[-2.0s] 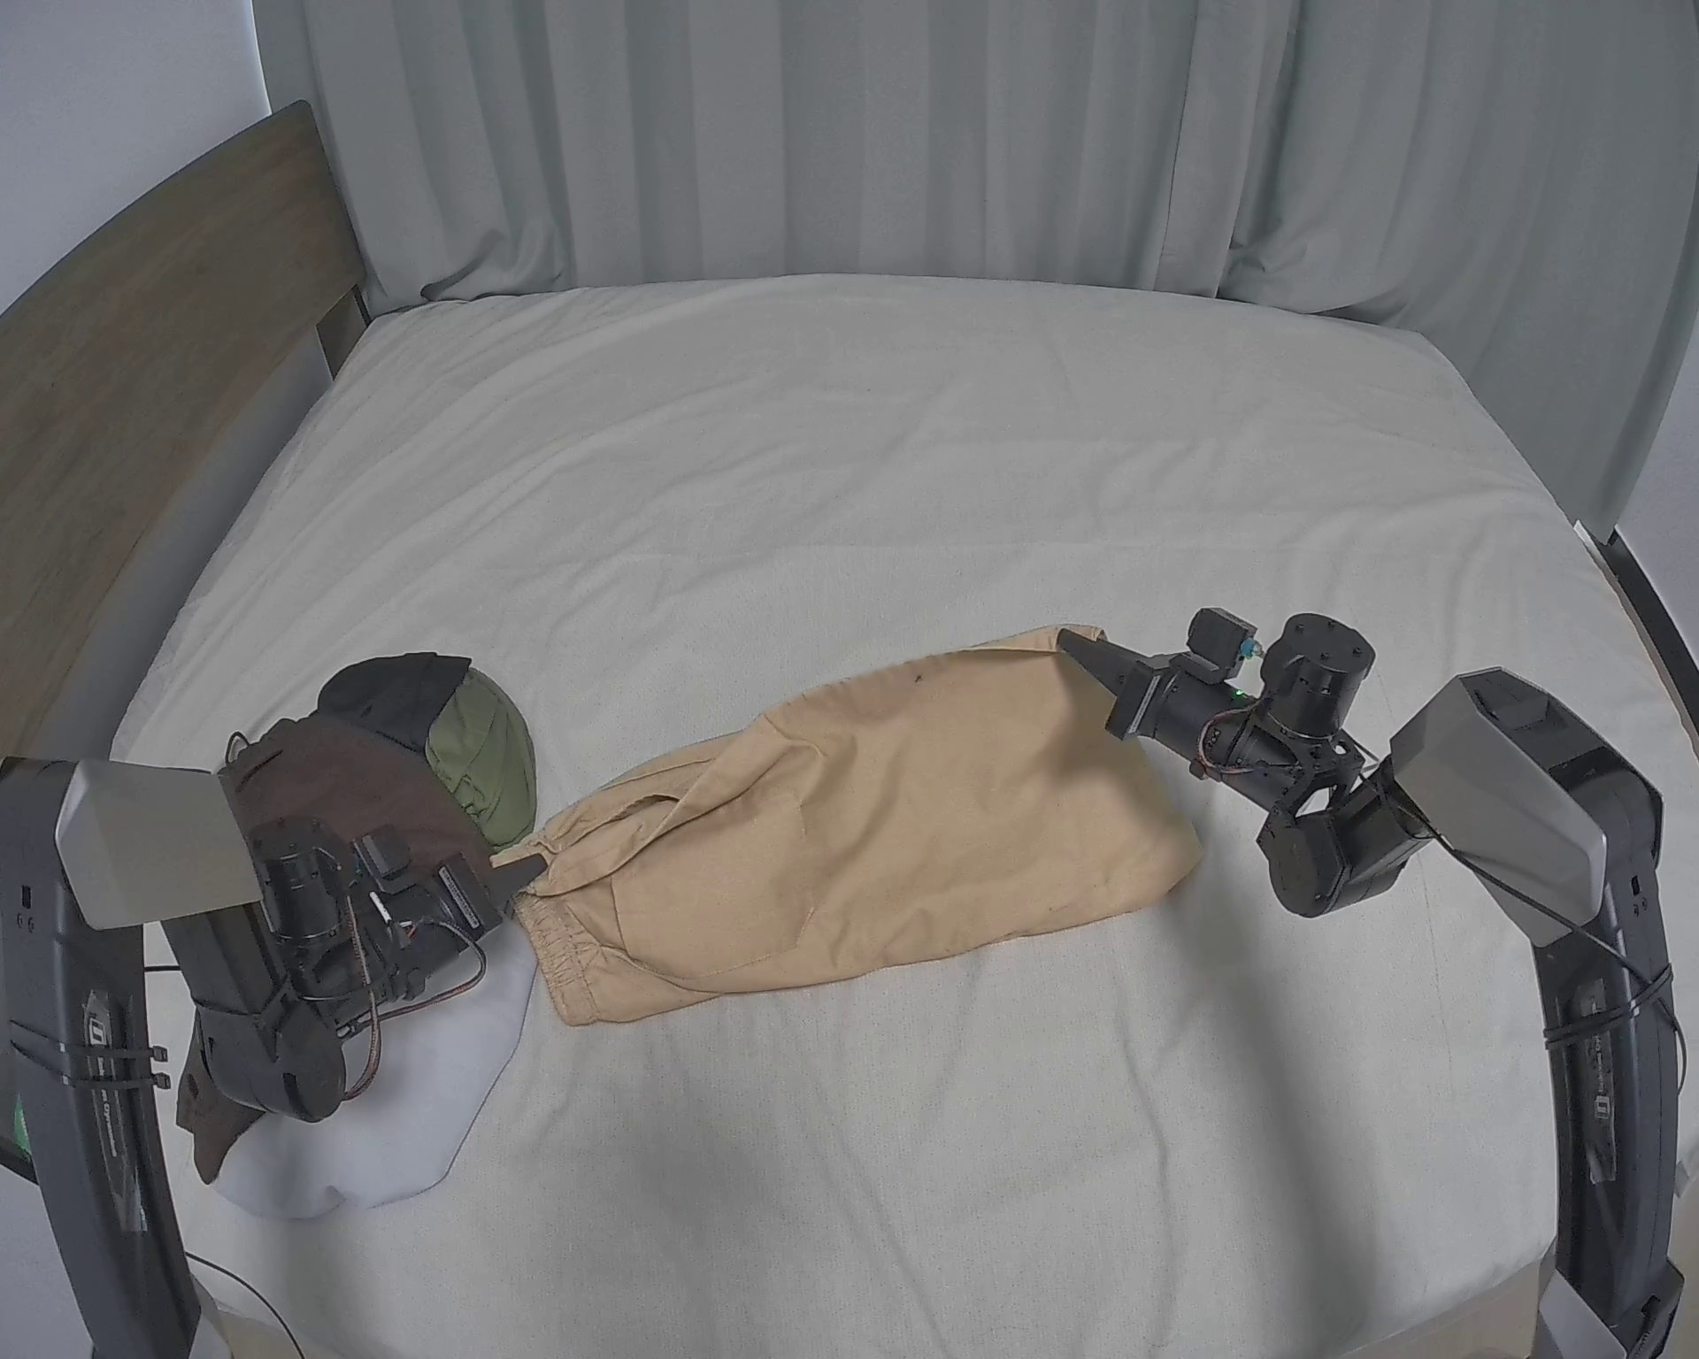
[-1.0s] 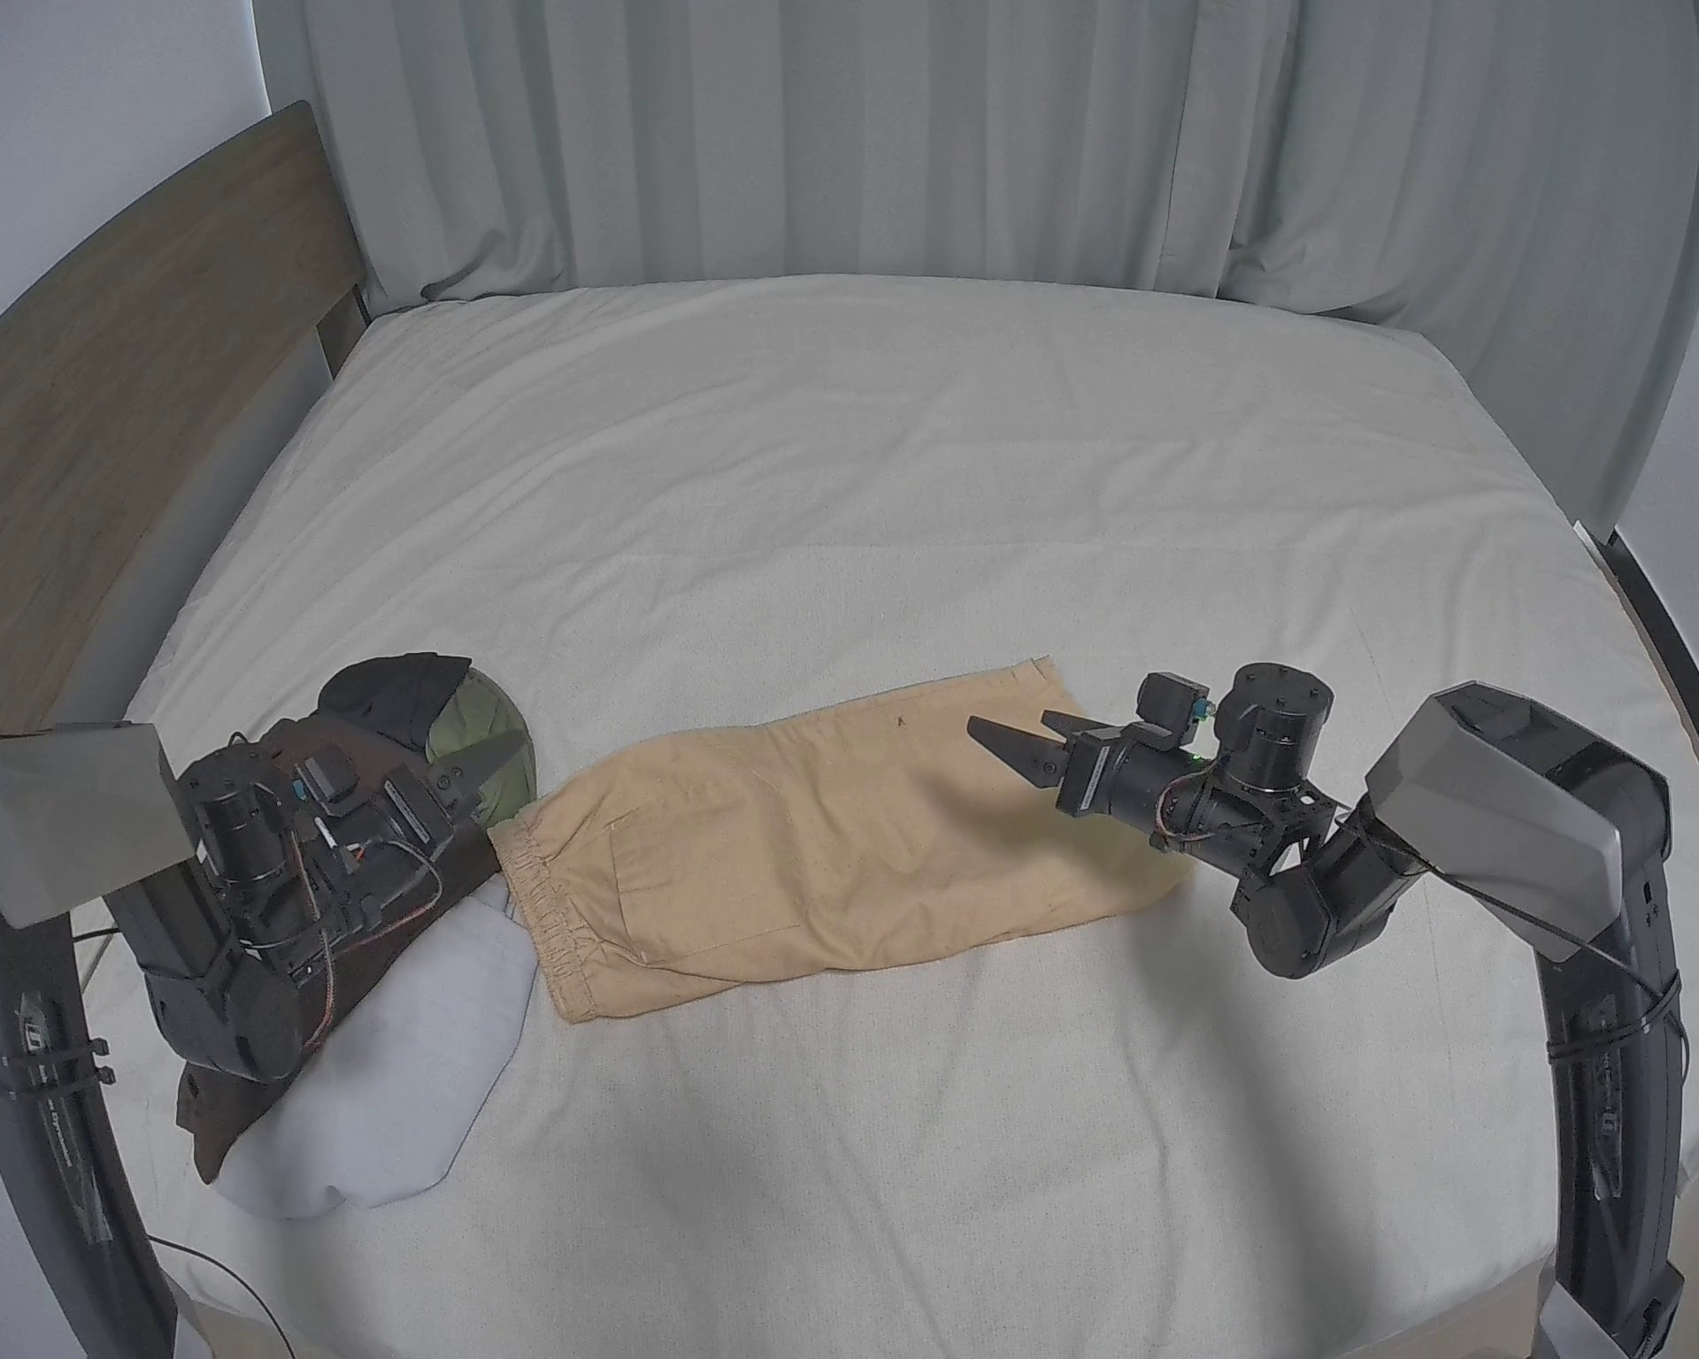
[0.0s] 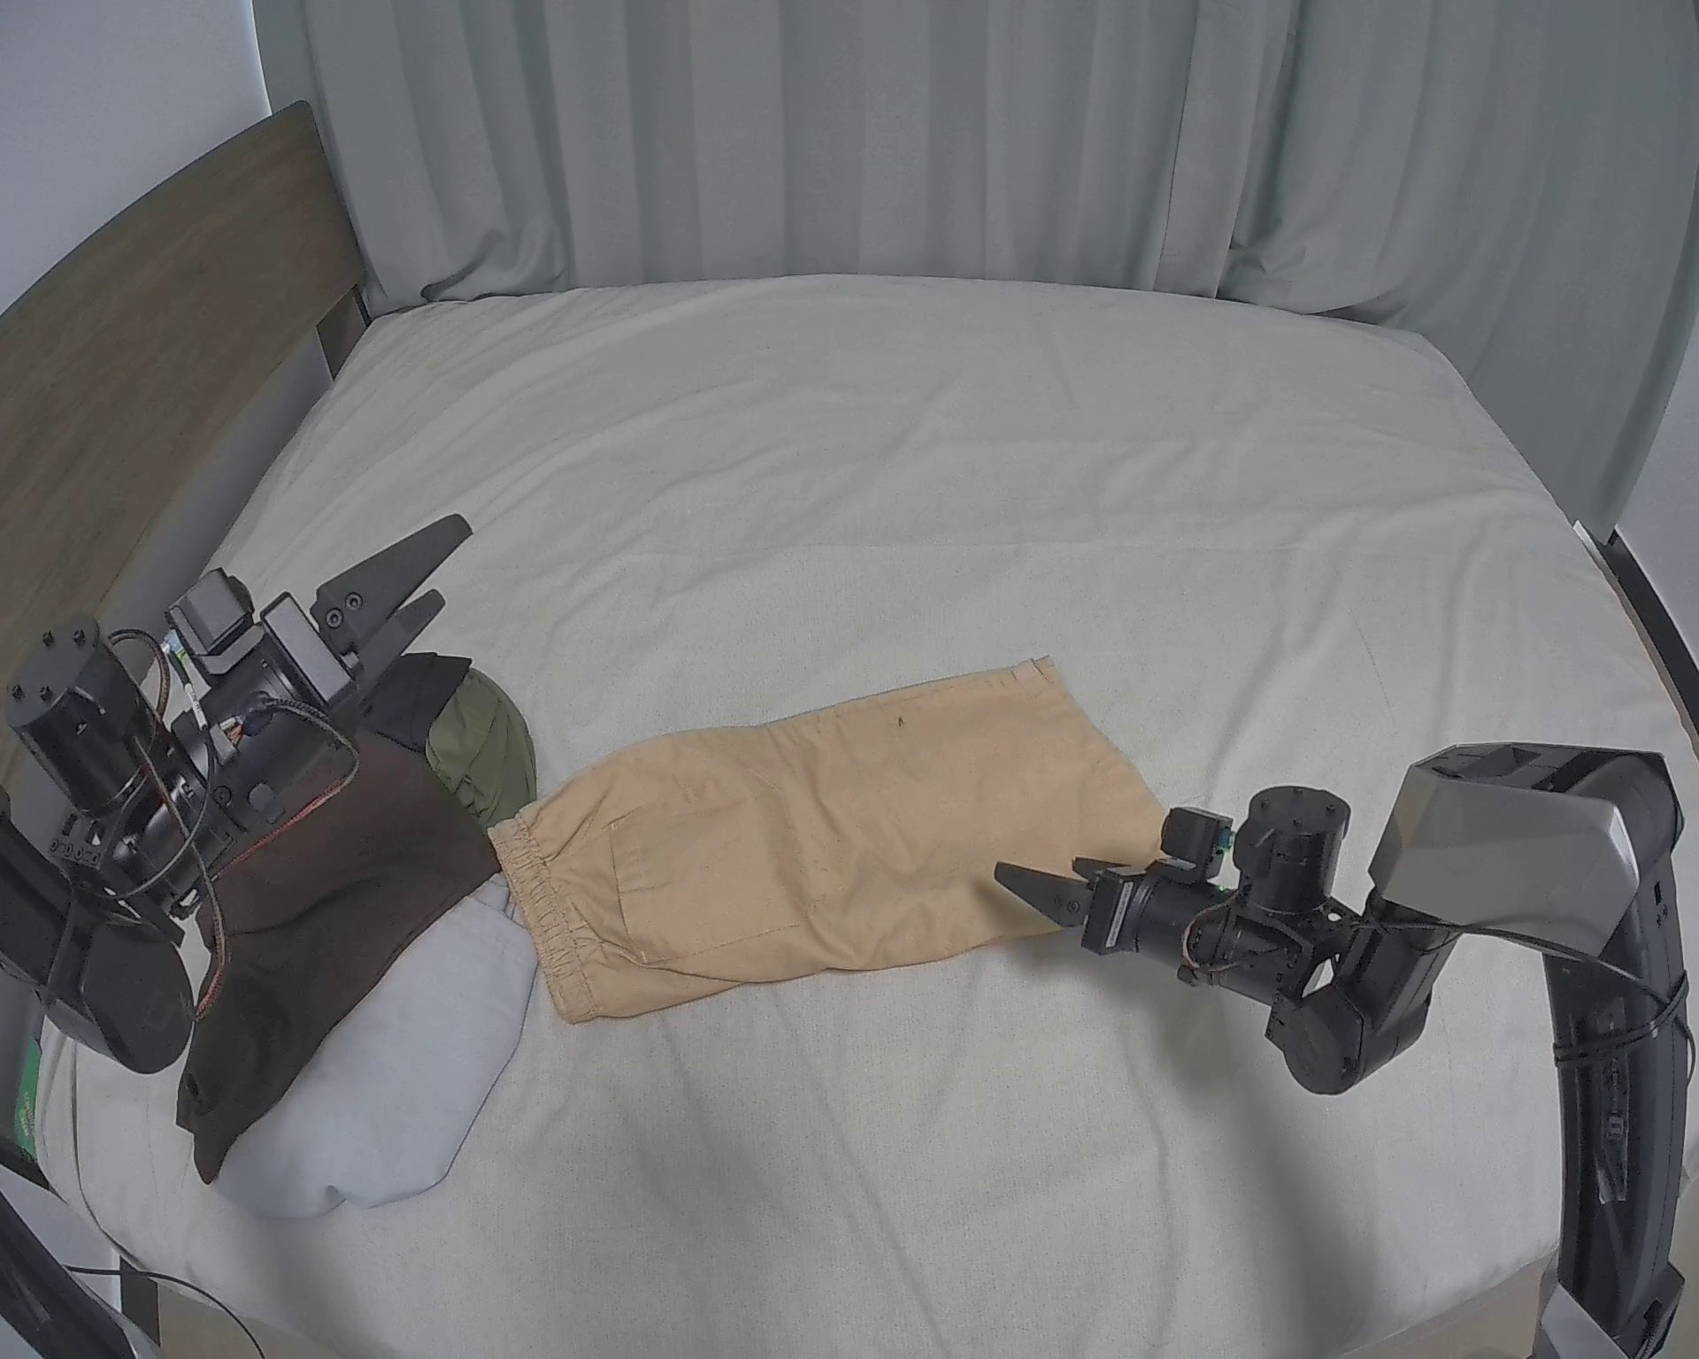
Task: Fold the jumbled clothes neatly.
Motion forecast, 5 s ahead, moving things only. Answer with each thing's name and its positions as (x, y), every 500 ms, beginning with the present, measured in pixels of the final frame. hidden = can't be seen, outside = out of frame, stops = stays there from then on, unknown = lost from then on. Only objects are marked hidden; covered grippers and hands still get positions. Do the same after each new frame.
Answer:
khaki pants: (849, 841) (849, 841) (849, 841) (849, 841) (849, 841) (849, 841) (850, 841) (851, 841) (852, 841) (867, 855) (881, 868)
robot's left gripper: (413, 599) (430, 619) (446, 670) (458, 713) (471, 734) (474, 739) (482, 746) (487, 743) (484, 755) (489, 769) (488, 769)
robot's right gripper: (1066, 869) (1079, 954) (1071, 951) (1033, 925) (1001, 899) (974, 884) (976, 885) (978, 886) (985, 895) (1000, 908) (1029, 921)

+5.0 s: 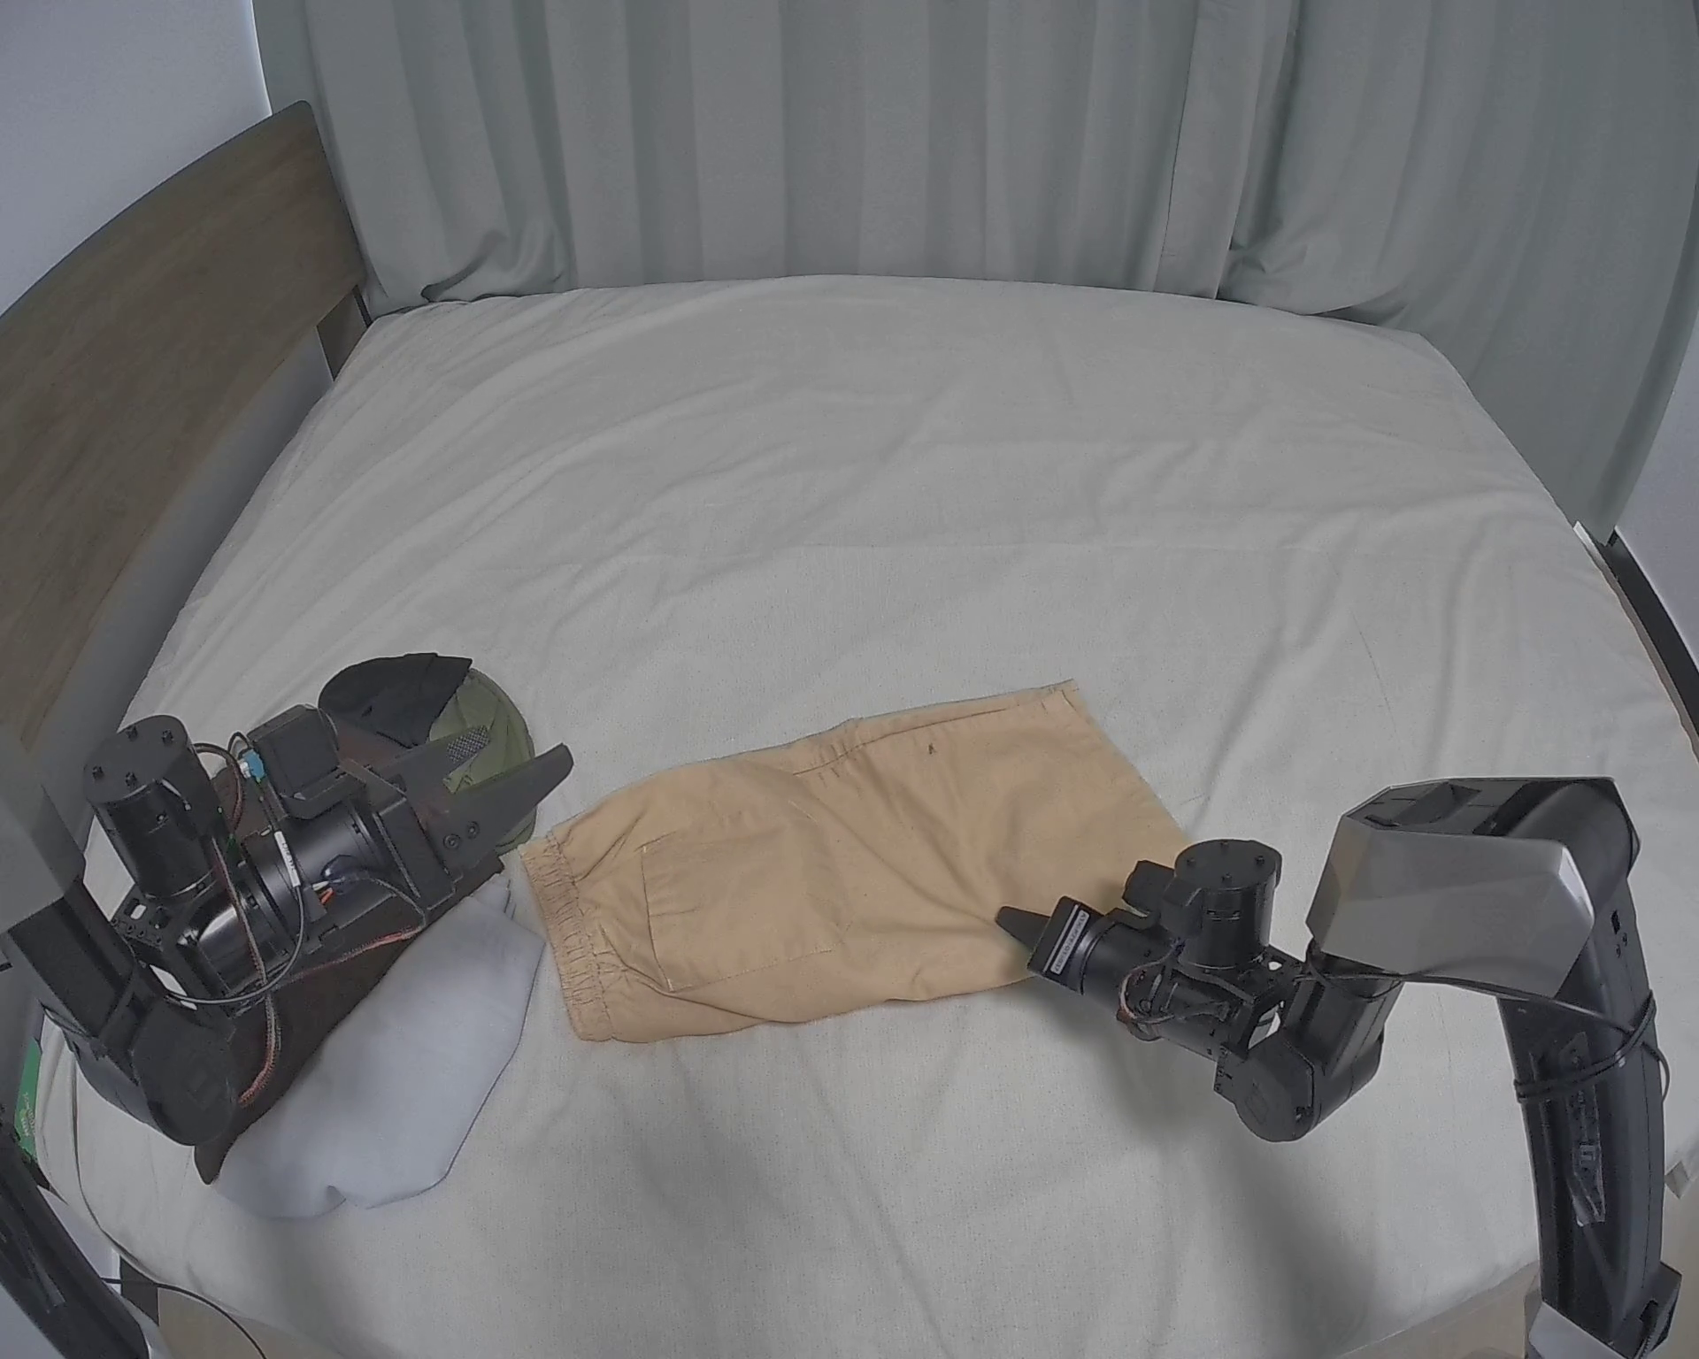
khaki pants: (881, 868) (916, 916) (947, 964) (963, 997) stops
robot's left gripper: (488, 769) (489, 770) (491, 774) (490, 771) (488, 769) (488, 764) (500, 785) (506, 822) (532, 881) (574, 932) (631, 923)
robot's right gripper: (1029, 921) (1068, 964) (1105, 1045) (1118, 1090) (1109, 1115) (1050, 1179) (1055, 982) (1120, 893) (1177, 839) stops

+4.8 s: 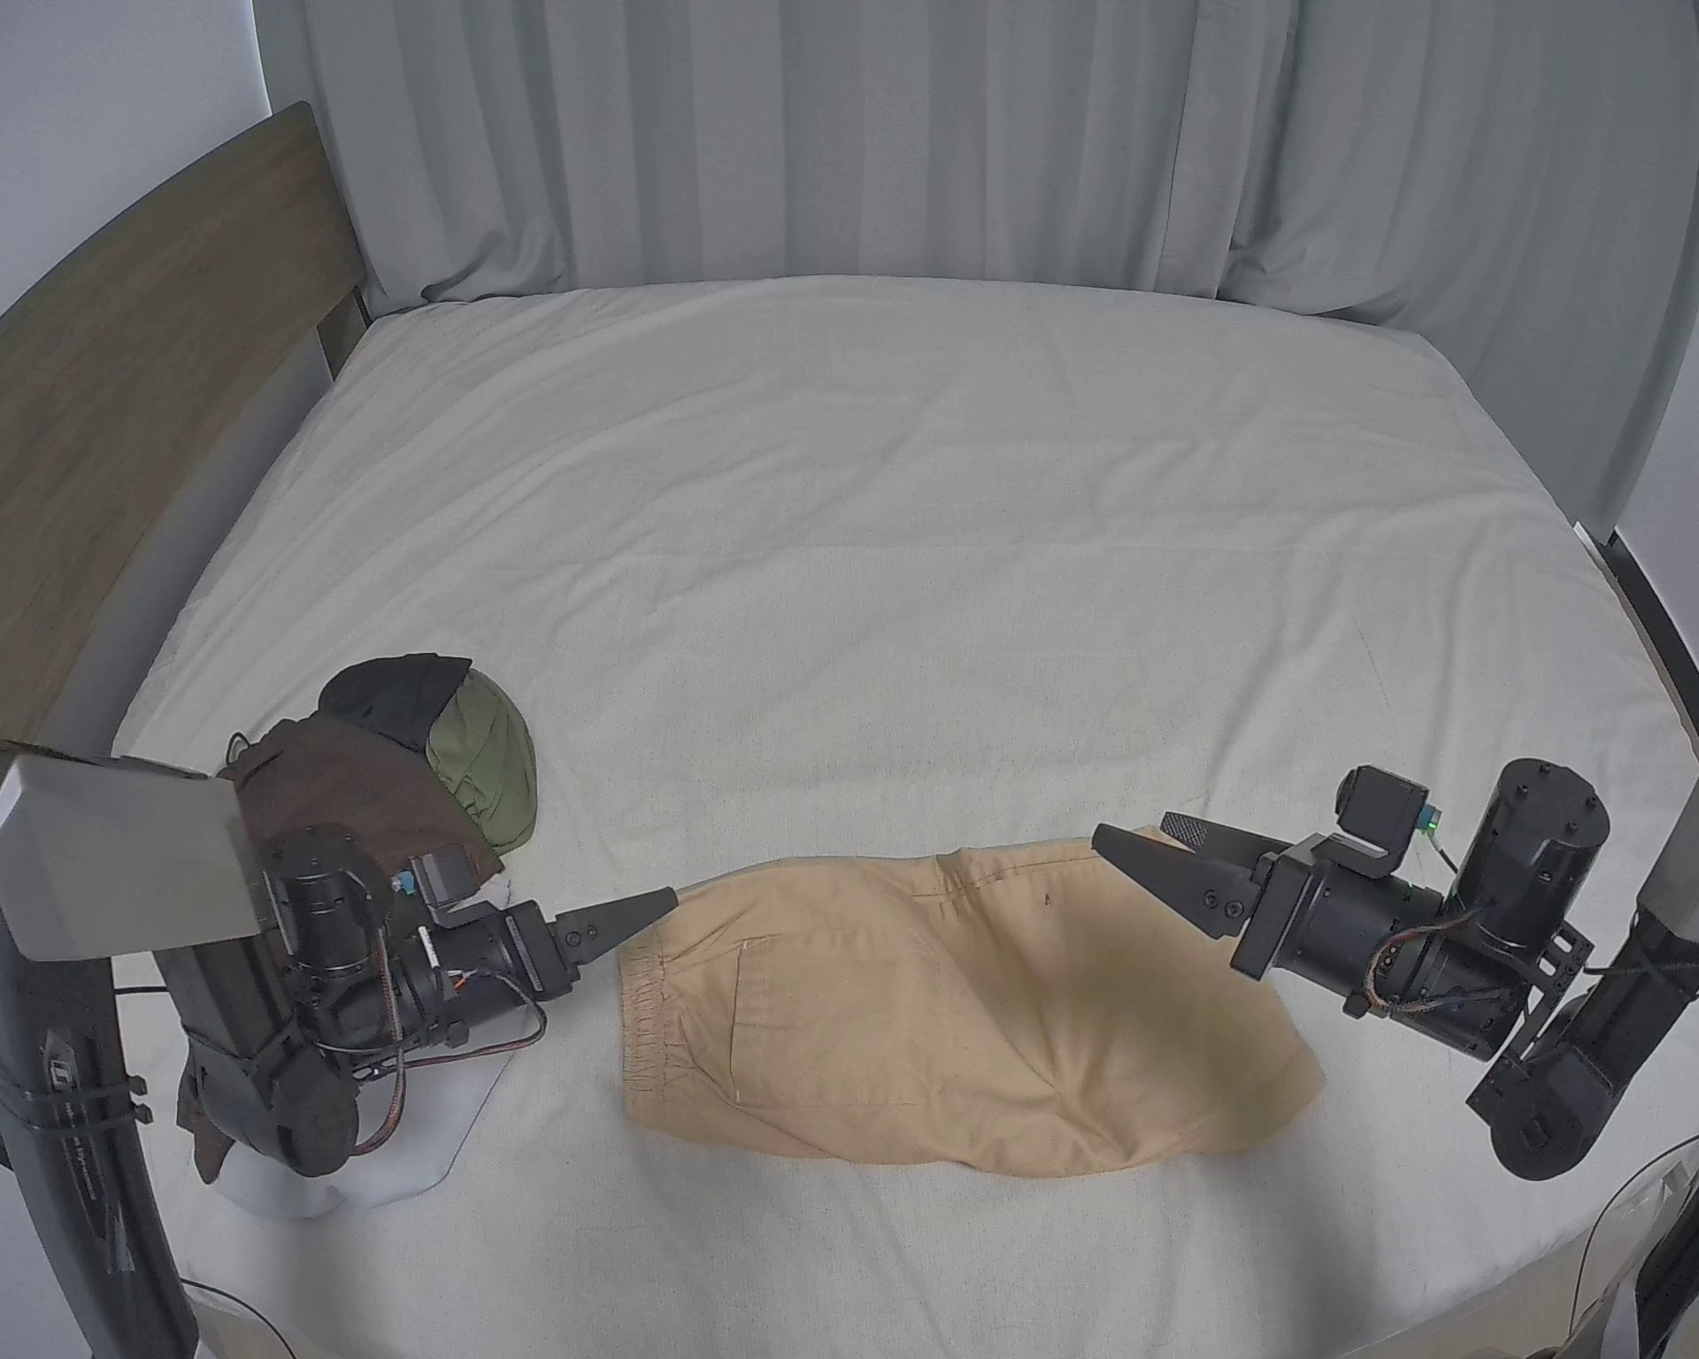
khaki pants: (966, 1006) (966, 1006) (966, 1006) (966, 1006) (966, 1006) (966, 1006) (966, 1006) (965, 1006) (958, 1003) (940, 1003) (910, 1006)
robot's left gripper: (607, 924) (644, 921) (645, 926) (613, 934) (641, 997) (681, 1048) (679, 1046) (679, 1047) (659, 1015) (623, 1004) (586, 994)

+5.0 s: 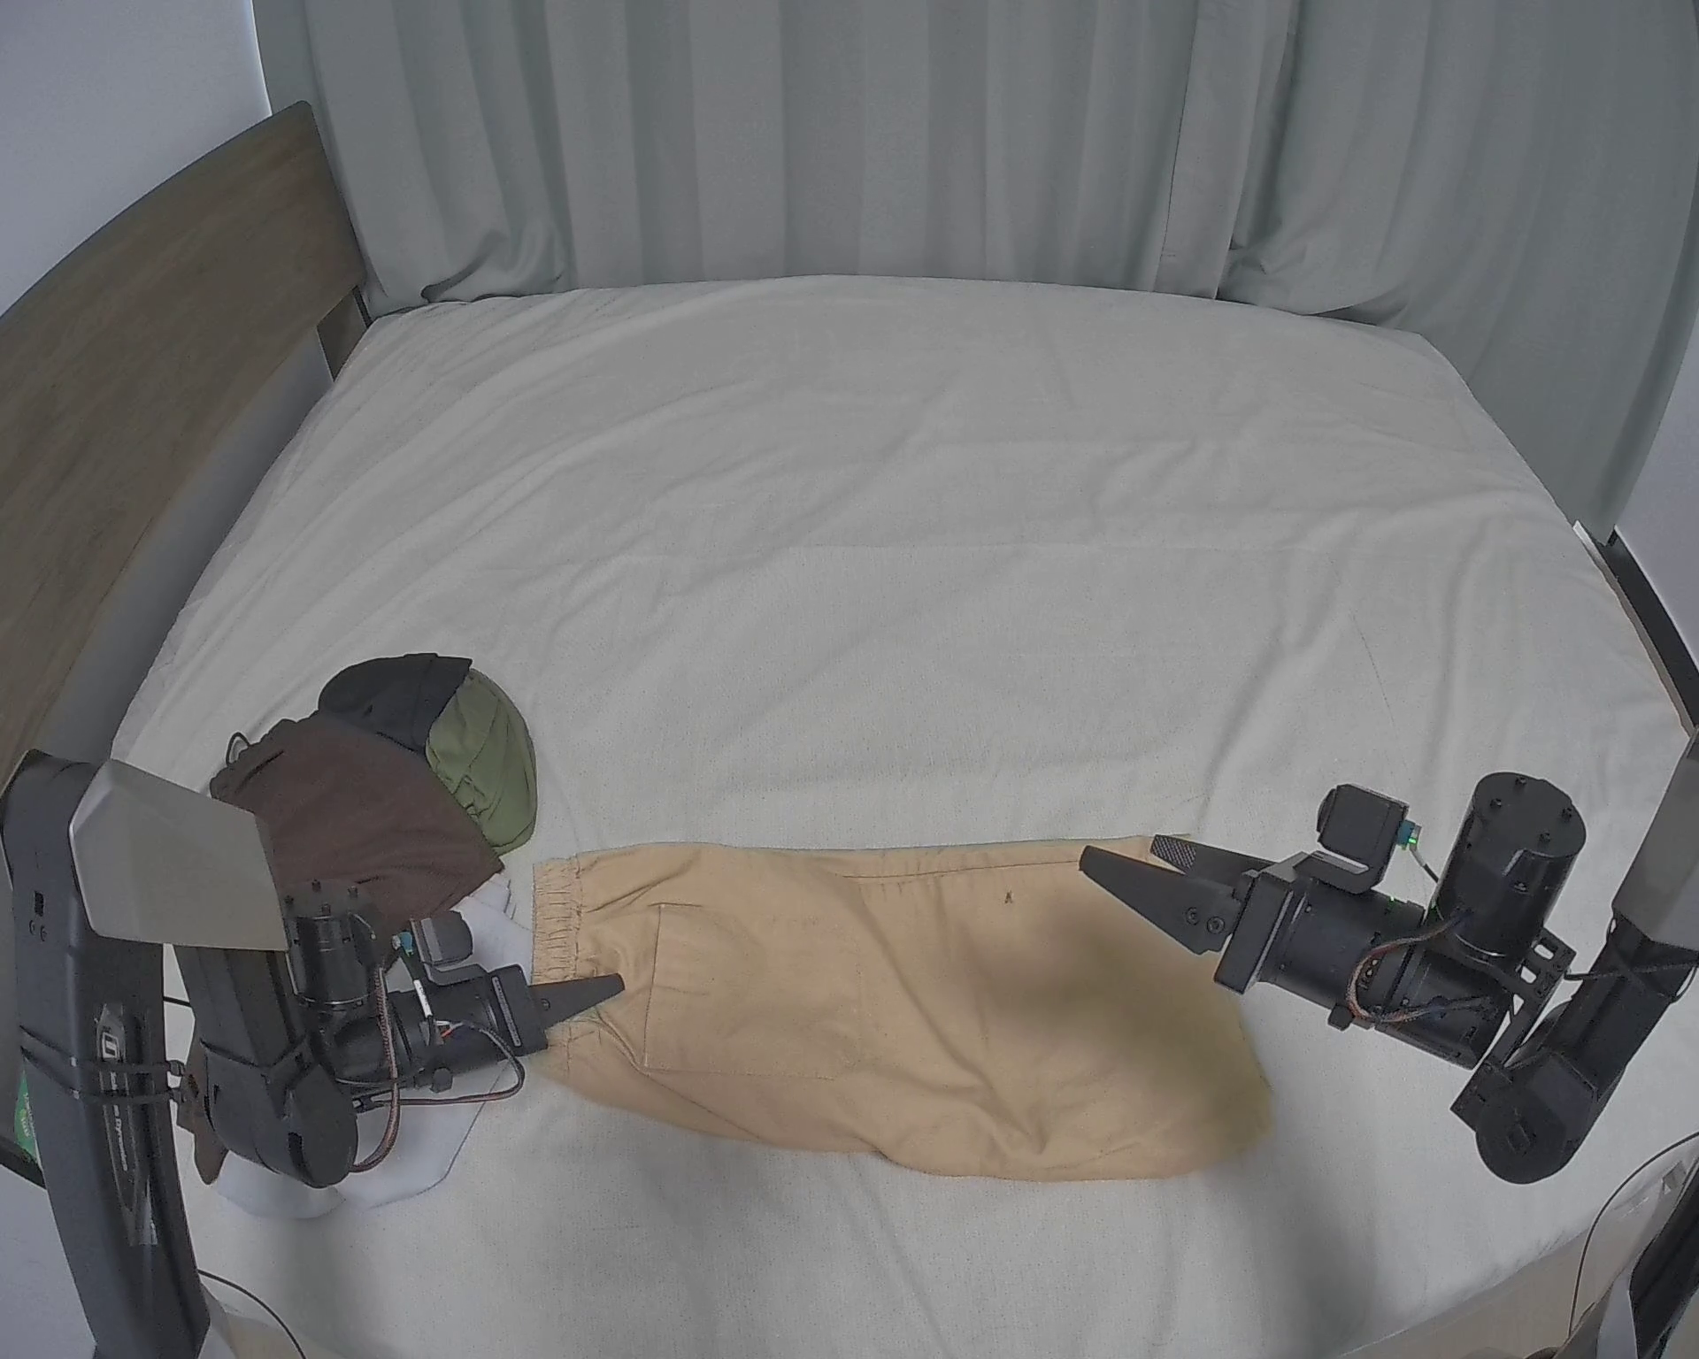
khaki pants: (910, 1006) (887, 1006) (873, 1006) (877, 1005) (885, 1001) (895, 998) (919, 996) (944, 998) (964, 997) (984, 996) (997, 1001)
robot's left gripper: (586, 994) (554, 984) (537, 980) (561, 973) (591, 968) (631, 956) (684, 959) (730, 974) (765, 967) (813, 961) (903, 952)
robot's right gripper: (1164, 862) (1163, 862) (1162, 864) (1162, 864) (1163, 863) (1161, 864) (1166, 855) (1178, 840) (1186, 827) (1212, 749) (1232, 709)

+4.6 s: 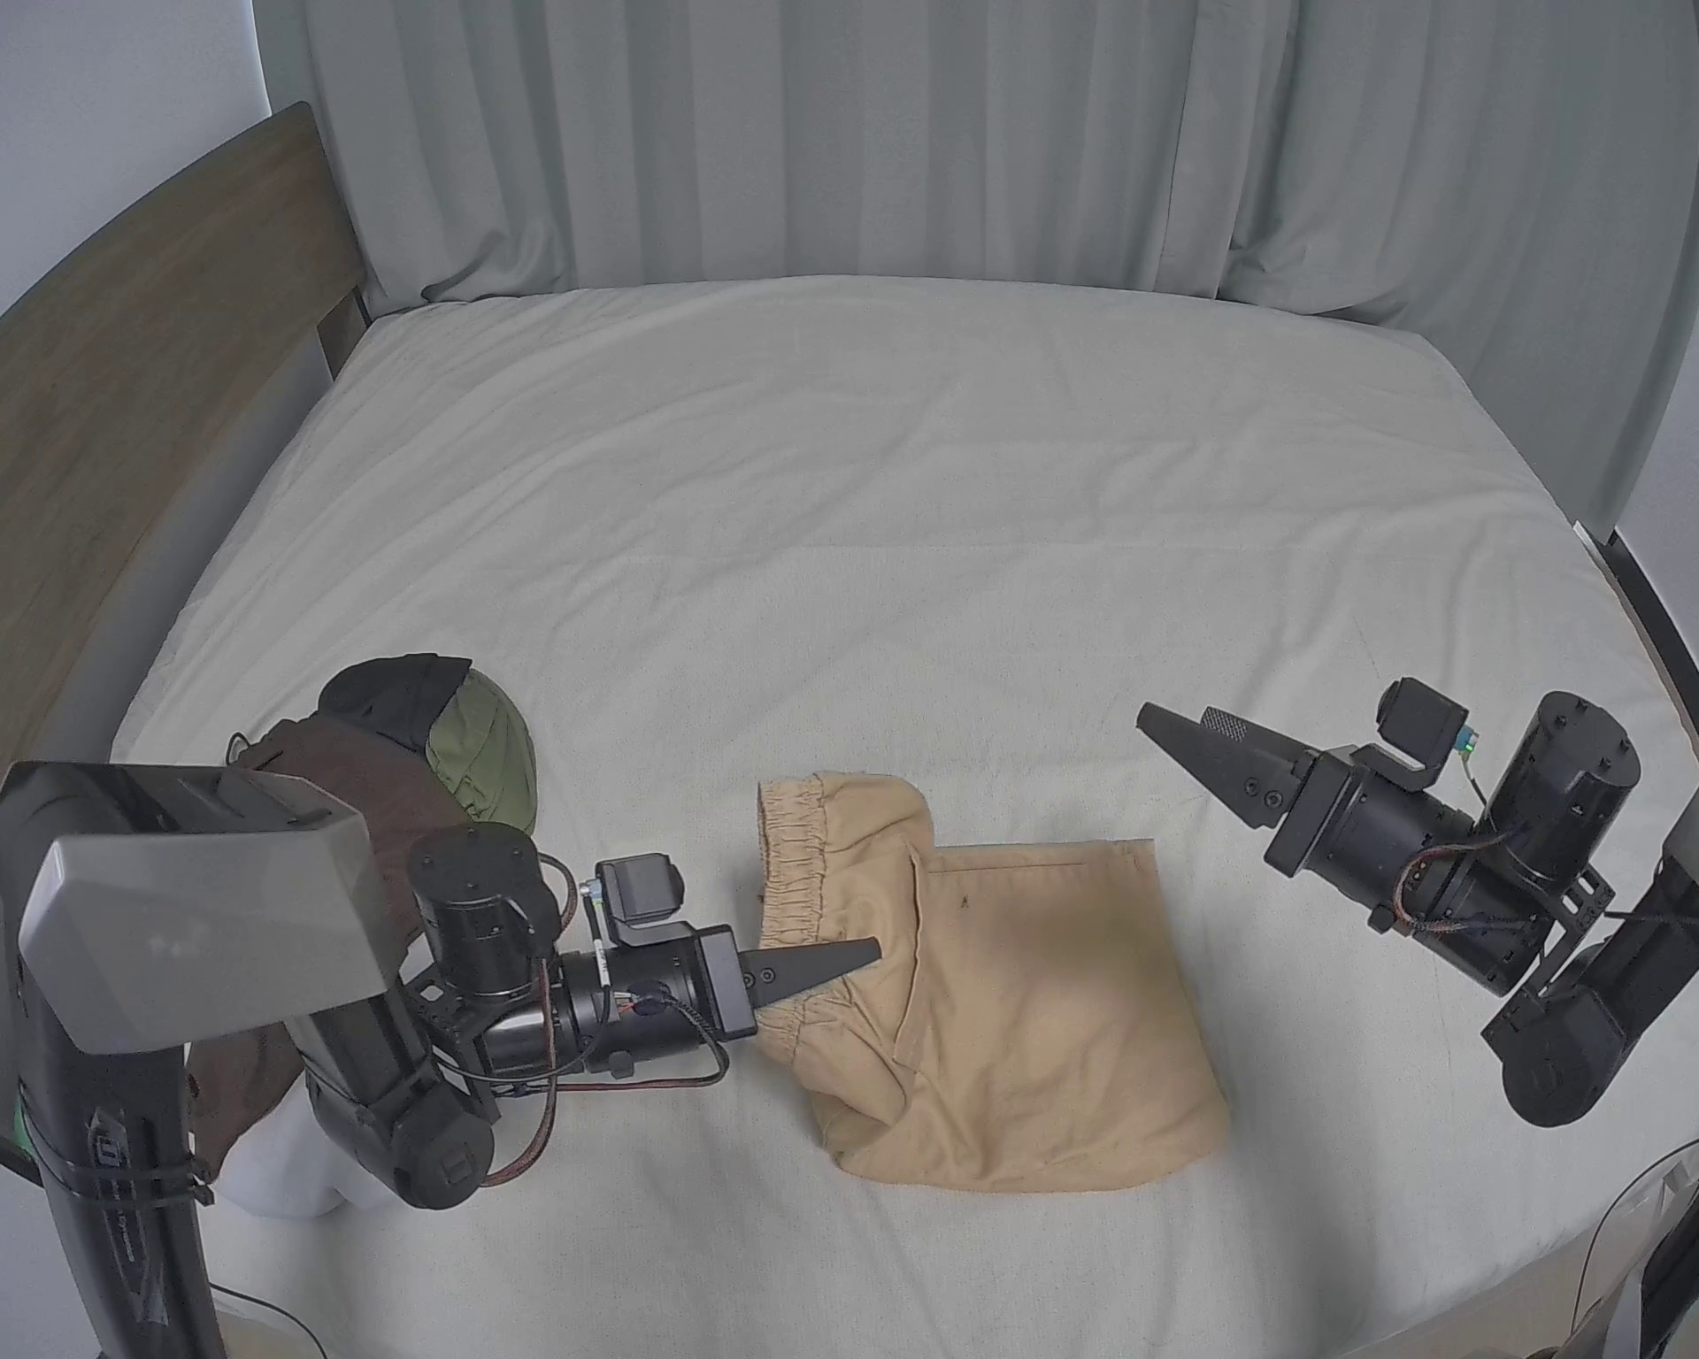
khaki pants: (988, 995) (999, 1002) (1010, 1009) (1020, 1014) stops
robot's left gripper: (830, 962) (919, 959) (967, 996) (971, 1001) (983, 995) (954, 971) (798, 922) (636, 917) (596, 910) (598, 923) (600, 930)
robot's right gripper: (1218, 733) (1233, 706) (1236, 700) (1235, 702) (1233, 709) (1214, 763) (1187, 888) (1142, 986) (1120, 1074) (1140, 1135) (1128, 1038)

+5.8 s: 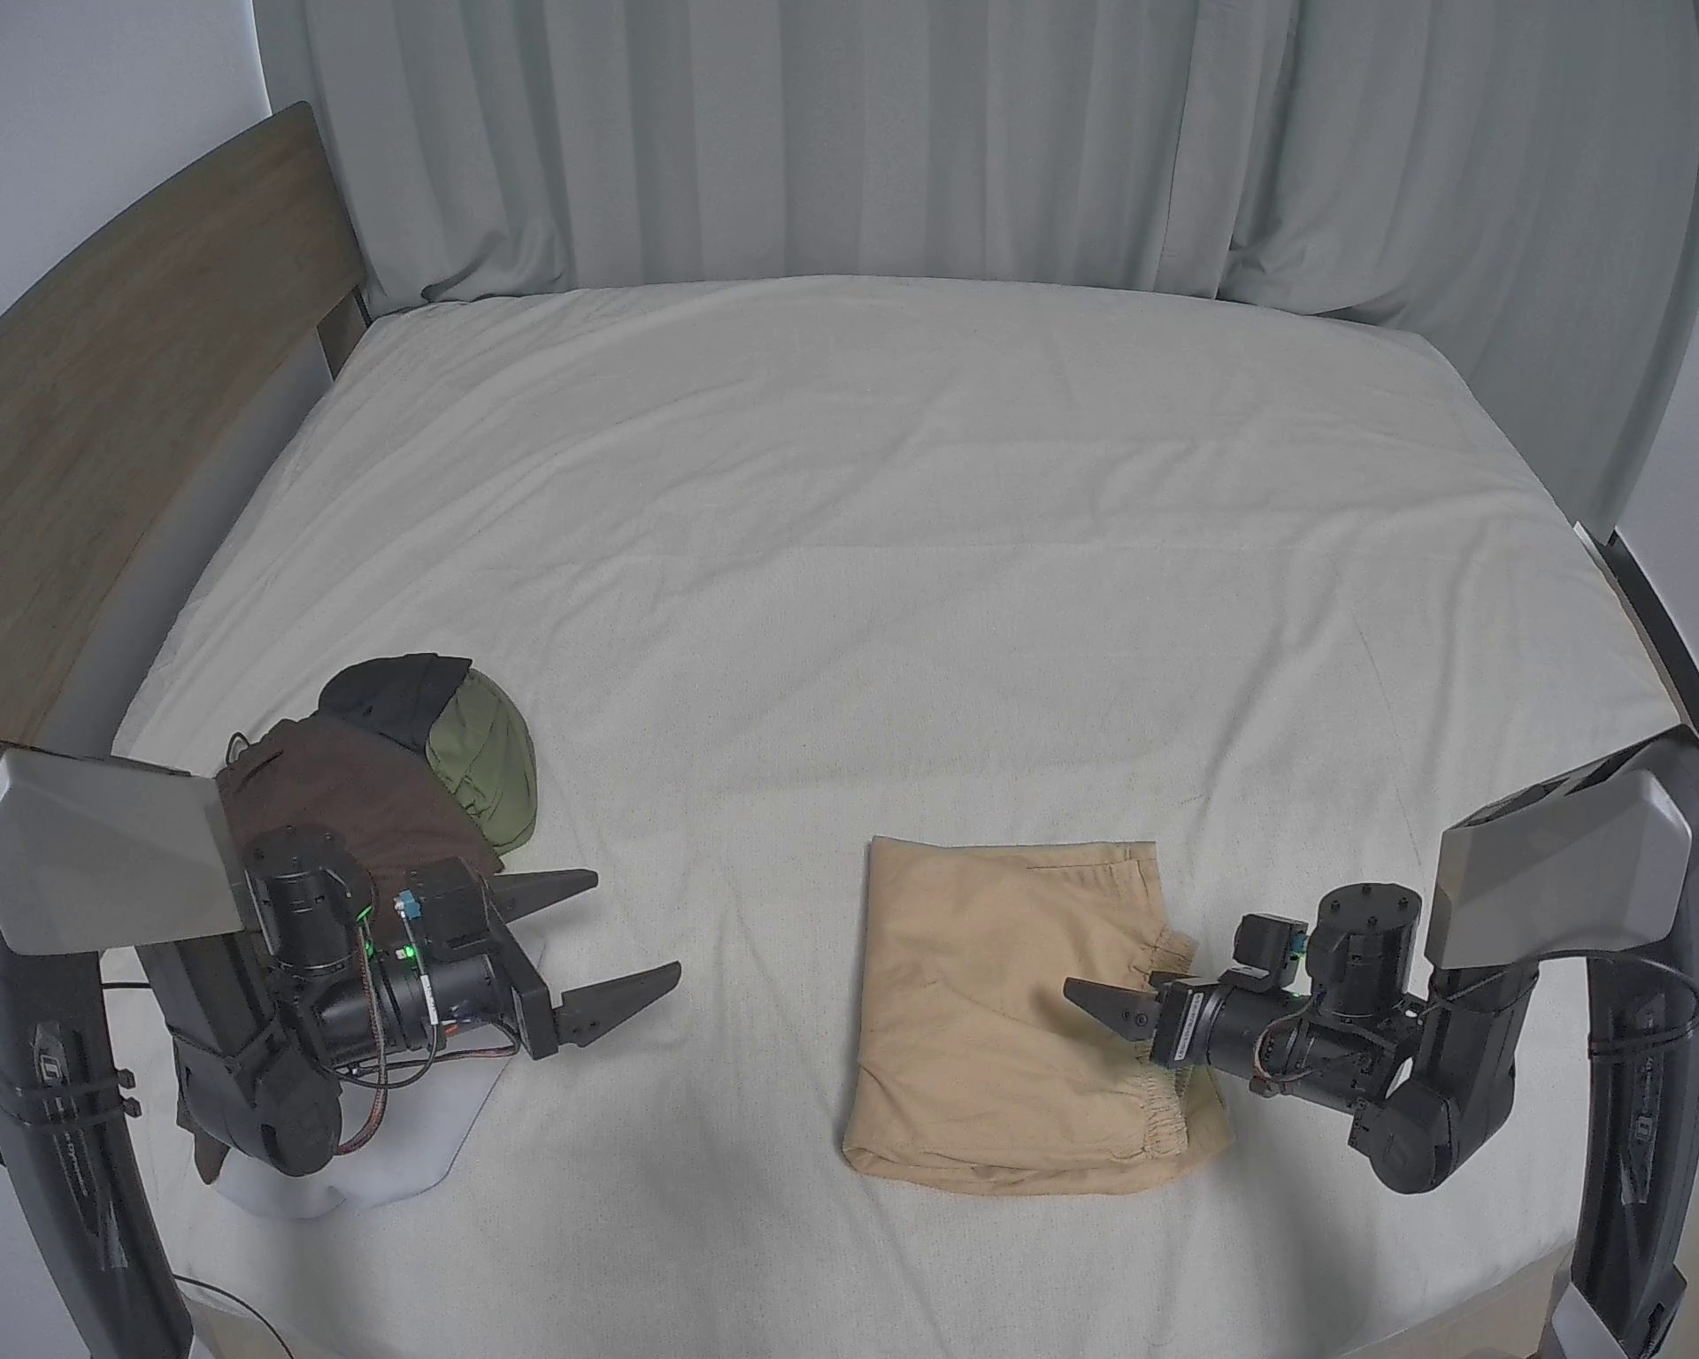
khaki pants: (1027, 1017) (1027, 1017) (1027, 1017) (1026, 1017) (1026, 1018) (1025, 1019) (1020, 1021) (1015, 1020) (1010, 1012) (1005, 1002) (1000, 992)
robot's right gripper: (1139, 986) (1198, 995) (1219, 1073) (1200, 1100) (1149, 1106) (1148, 1106) (1148, 1107) (1147, 1091) (1141, 1049) (1135, 1018) (1130, 990)

